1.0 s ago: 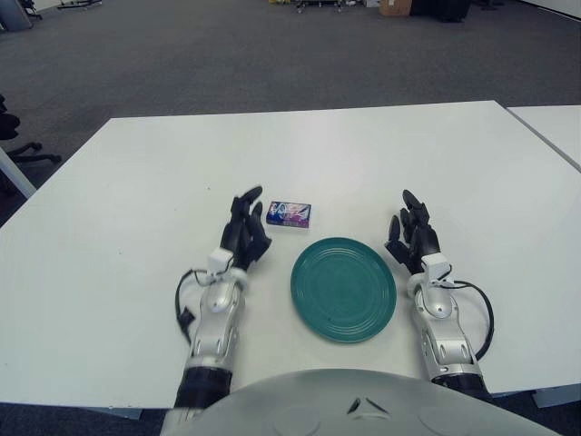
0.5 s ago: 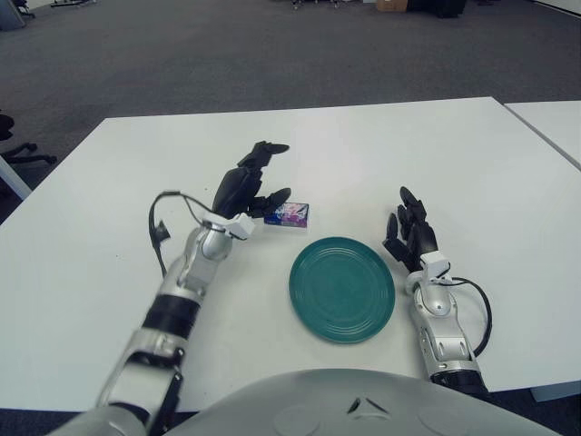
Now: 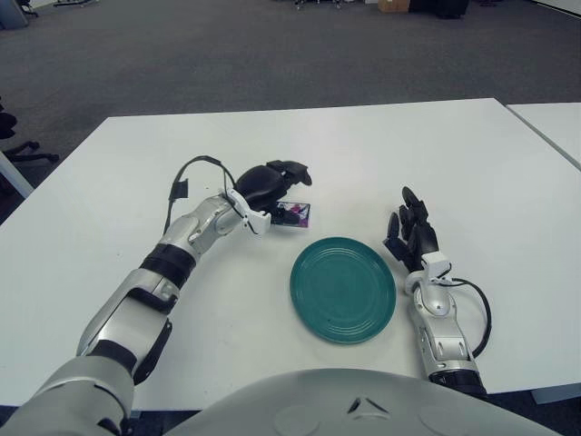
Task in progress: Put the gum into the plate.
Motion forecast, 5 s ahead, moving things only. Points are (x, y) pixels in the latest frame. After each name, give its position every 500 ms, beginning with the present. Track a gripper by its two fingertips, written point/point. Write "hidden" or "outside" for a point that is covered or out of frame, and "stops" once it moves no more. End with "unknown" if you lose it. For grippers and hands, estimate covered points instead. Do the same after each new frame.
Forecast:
blue and pink gum pack: (289, 214) (289, 214) (290, 211) (288, 208) (284, 205) (281, 204) (283, 203) (296, 182) (309, 209) (321, 236) (320, 253)
left gripper: (298, 220)/(310, 183) (291, 230)/(305, 197) (292, 234)/(305, 202) (288, 227)/(302, 201) (283, 219)/(298, 200) (280, 213)/(294, 201) (281, 213)/(297, 202) (291, 193)/(311, 181) (303, 220)/(326, 210) (314, 247)/(341, 239) (311, 263)/(337, 255)

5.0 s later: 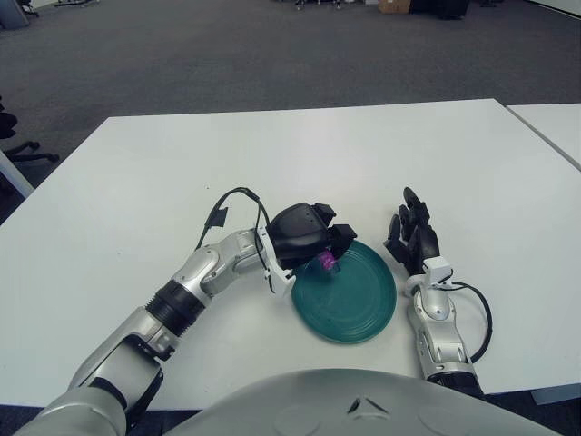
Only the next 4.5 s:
blue and pink gum pack: (320, 253) (335, 262) (349, 276) (355, 282) stops
left gripper: (311, 263)/(337, 255) (323, 267)/(351, 253) (328, 282)/(370, 231) (330, 290)/(379, 219) (321, 268)/(360, 193) (300, 197)/(299, 158) (266, 193)/(279, 180) (259, 200)/(275, 190) (250, 210)/(268, 199) (251, 213)/(268, 197)

